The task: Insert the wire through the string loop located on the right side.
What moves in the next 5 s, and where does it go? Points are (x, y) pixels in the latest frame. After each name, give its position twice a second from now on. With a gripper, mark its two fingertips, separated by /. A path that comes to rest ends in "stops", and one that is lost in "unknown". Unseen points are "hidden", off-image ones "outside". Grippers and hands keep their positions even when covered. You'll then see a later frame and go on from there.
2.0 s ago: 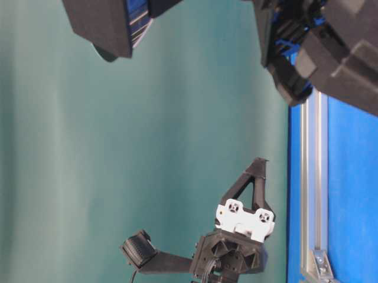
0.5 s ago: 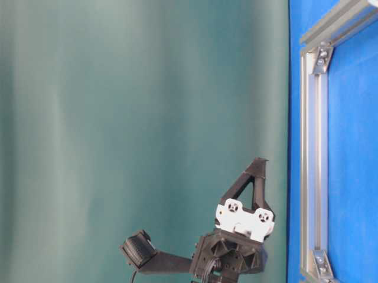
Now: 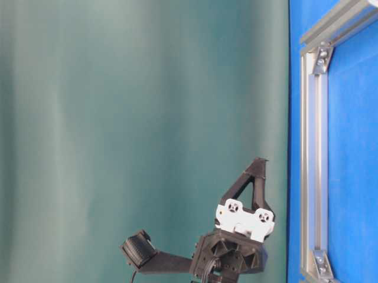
left gripper: (262, 159)/(260, 159) (261, 158)/(260, 158) (261, 158)/(260, 158) (261, 158)/(260, 158) (261, 158)/(260, 158) (261, 158)/(260, 158) (261, 158)/(260, 158) (262, 158)/(261, 158) (276, 151)/(274, 151) (325, 151)/(322, 151) (345, 97)/(342, 98)

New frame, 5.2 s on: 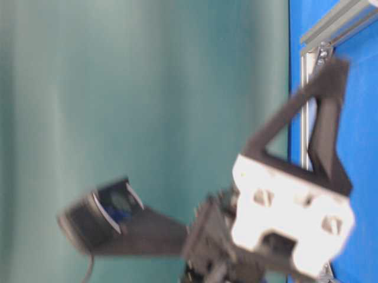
left gripper: (342, 60)/(338, 61) (332, 13)/(329, 15) (352, 6)/(335, 18) (360, 0)/(335, 15) outside outside outside outside outside outside outside

